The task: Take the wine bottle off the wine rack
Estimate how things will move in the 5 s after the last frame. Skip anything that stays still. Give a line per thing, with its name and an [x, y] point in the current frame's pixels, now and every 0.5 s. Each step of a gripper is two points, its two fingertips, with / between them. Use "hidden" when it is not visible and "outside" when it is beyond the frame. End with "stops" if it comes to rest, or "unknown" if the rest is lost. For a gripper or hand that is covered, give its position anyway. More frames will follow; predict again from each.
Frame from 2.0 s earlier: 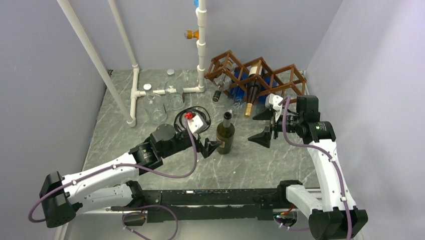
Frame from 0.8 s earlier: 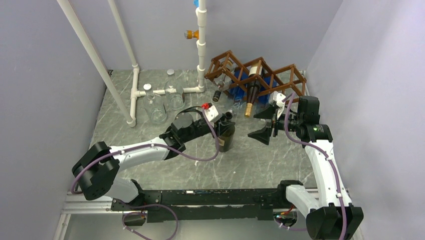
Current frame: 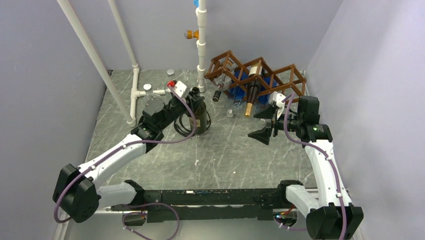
dark green open wine bottle: [199, 115] [193, 94] [193, 90] [193, 86] stops
robot's left gripper: [199, 93]/[204, 97] [192, 71]/[197, 73] [194, 65]/[199, 67] [193, 63]/[198, 65] [193, 63]/[197, 65] [193, 64]/[198, 66] [190, 61]/[200, 65] [183, 51]/[201, 59] [180, 57]/[198, 66] [180, 81]/[196, 91] [175, 90]/[191, 100]
robot's right gripper: [248, 134]/[254, 116] [248, 134]/[254, 116] [248, 134]/[254, 116] [248, 134]/[254, 116] [248, 134]/[254, 116] [247, 135]/[253, 116] [247, 135]/[252, 117] [247, 135]/[253, 117] [248, 135]/[253, 116] [253, 132]/[260, 114] [264, 129]/[273, 113]

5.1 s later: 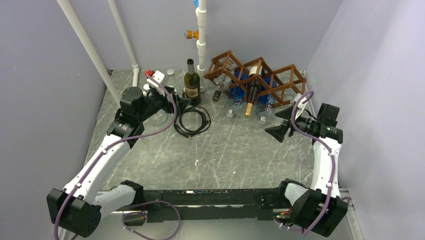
robot's left gripper: [174, 89]/[190, 99] [171, 88]/[188, 97] [172, 88]/[188, 97] [181, 94]/[195, 101] [188, 101]/[200, 103] [191, 110]/[202, 110] [212, 113]/[222, 114] [218, 112]/[228, 113] [213, 118]/[224, 119] stops
robot's right gripper: [265, 129]/[275, 114] [268, 127]/[278, 115] [265, 116]/[278, 108] [259, 107]/[272, 103] [255, 102]/[270, 105] [248, 100]/[262, 106] [246, 100]/[260, 106] [246, 96]/[257, 103] [245, 94]/[253, 99] [243, 94]/[251, 100] [242, 96]/[249, 101]

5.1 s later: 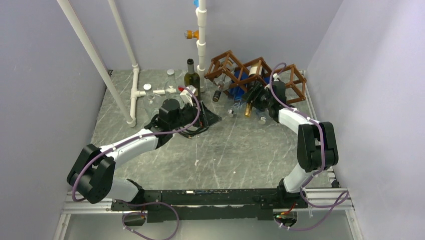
wine bottle with gold foil: [253, 86] [253, 86] [254, 88] [253, 92] [252, 96] [252, 99] [253, 101] stops
robot's left gripper: [210, 117]/[221, 118] [209, 118]/[220, 120] [208, 118]/[219, 119] [208, 118]/[219, 120] [207, 120]/[218, 122] [210, 122]/[221, 124] [212, 119]/[224, 120] [218, 112]/[230, 113] [229, 99]/[243, 97] [239, 99]/[252, 96] [244, 100]/[257, 96]
robot's right gripper: [241, 96]/[249, 102] [242, 98]/[247, 102] [243, 100]/[248, 104] [243, 105]/[249, 108] [243, 109]/[249, 113] [244, 111]/[249, 115] [244, 114]/[249, 118] stops

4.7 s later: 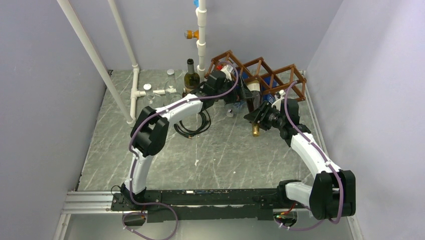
wine bottle with gold foil: [254, 103] [254, 104] [254, 104] [254, 107] [254, 111] [254, 117] [252, 125] [251, 132] [247, 135] [245, 134] [243, 133]
robot's left gripper: [240, 100]/[254, 96] [247, 102]/[258, 97] [249, 103]/[258, 98] [248, 105]/[256, 101] [246, 111]/[255, 105] [246, 116]/[255, 110] [245, 125]/[255, 119] [242, 134]/[252, 127] [239, 139]/[249, 131] [227, 134]/[237, 130] [206, 120]/[220, 134]
robot's right gripper: [245, 116]/[250, 120] [245, 117]/[250, 121] [246, 118]/[251, 122] [246, 121]/[251, 125] [245, 126]/[251, 130] [246, 131]/[251, 135] [246, 140]/[251, 144] [245, 147]/[251, 151] stops

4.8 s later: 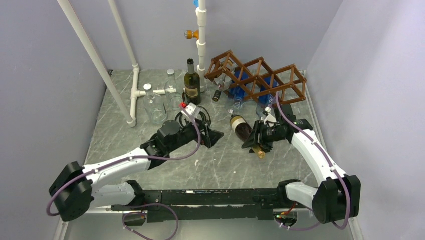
wine bottle with gold foil: [244, 133] [242, 133] [240, 134] [240, 134] [240, 134] [240, 134] [240, 134] [240, 134] [236, 135] [231, 137] [226, 139]
robot's left gripper: [210, 124]/[223, 133] [211, 123]/[219, 142] [220, 124]/[224, 144] [233, 123]/[235, 144] [243, 124]/[242, 145] [248, 127]/[245, 147] [249, 129]/[246, 147] [248, 131]/[246, 143] [246, 129]/[245, 144] [239, 132]/[239, 147] [233, 133]/[235, 149]
robot's right gripper: [242, 147]/[249, 150] [243, 146]/[249, 149] [243, 146]/[250, 149] [242, 147]/[249, 149] [243, 147]/[249, 149] [242, 147]/[249, 149] [242, 147]/[249, 149] [242, 146]/[249, 149] [237, 139]/[250, 143] [238, 138]/[248, 136] [244, 127]/[251, 118]

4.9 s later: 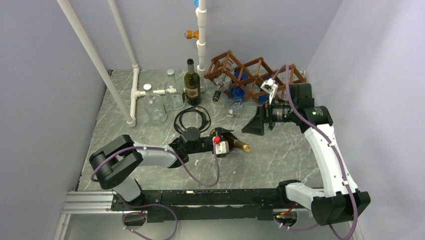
wine bottle with gold foil: [226, 139] [223, 141] [222, 144] [222, 147] [222, 148] [222, 149] [222, 149] [217, 147] [203, 142] [189, 138] [170, 133]
robot's left gripper: [234, 133]/[236, 148] [228, 134]/[232, 149] [225, 135]/[231, 148] [226, 137]/[231, 150] [226, 137]/[232, 149] [222, 130]/[230, 147] [224, 130]/[232, 145] [226, 133]/[231, 143] [216, 133]/[222, 142] [189, 121]/[197, 128] [165, 113]/[175, 117]
robot's right gripper: [242, 130]/[250, 121] [246, 133]/[247, 114] [242, 145]/[236, 123] [228, 150]/[219, 132] [220, 137]/[217, 131] [219, 137]/[217, 131] [219, 137]/[217, 131] [222, 144]/[216, 127] [240, 142]/[236, 119] [244, 142]/[244, 122] [244, 142]/[244, 122]

